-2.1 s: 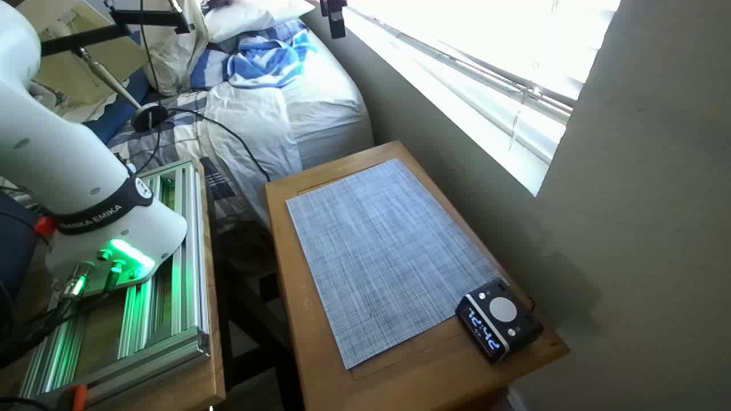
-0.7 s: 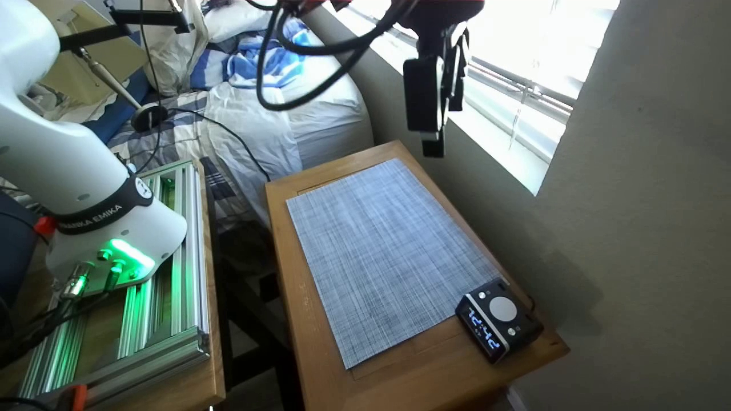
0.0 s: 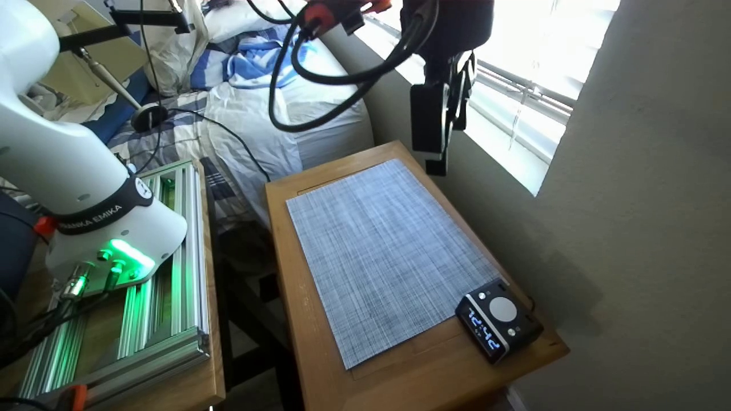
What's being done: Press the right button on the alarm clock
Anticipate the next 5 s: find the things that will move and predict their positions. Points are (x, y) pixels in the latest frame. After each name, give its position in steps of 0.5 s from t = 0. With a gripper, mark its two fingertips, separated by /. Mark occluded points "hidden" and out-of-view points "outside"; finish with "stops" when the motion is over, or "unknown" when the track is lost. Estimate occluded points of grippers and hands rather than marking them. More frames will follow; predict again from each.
gripper: (439, 174)/(458, 133) (466, 243)/(479, 199) (490, 282)/(497, 247) (499, 308)/(500, 297) (488, 311)/(488, 311) (495, 315)/(495, 315) (508, 325)/(508, 325) (514, 327)/(514, 326) (519, 332)/(519, 332) stops

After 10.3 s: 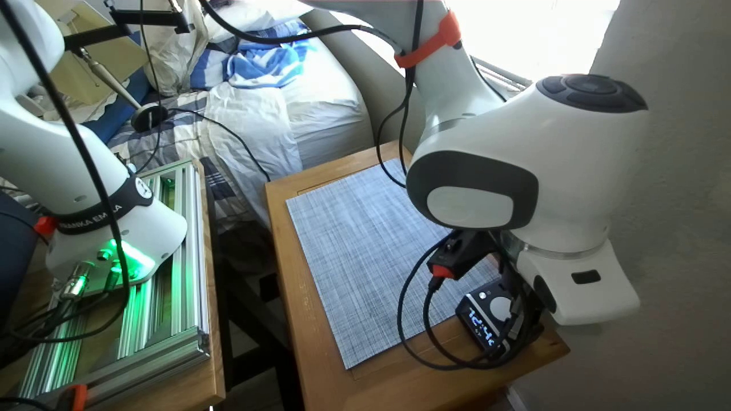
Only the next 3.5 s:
gripper: (519, 336)/(519, 336) (519, 336)/(519, 336) (519, 336)/(520, 336) (527, 332)/(527, 332) (538, 333)/(543, 322) (546, 334)/(560, 294) (544, 292)/(552, 237) (530, 257)/(525, 202)

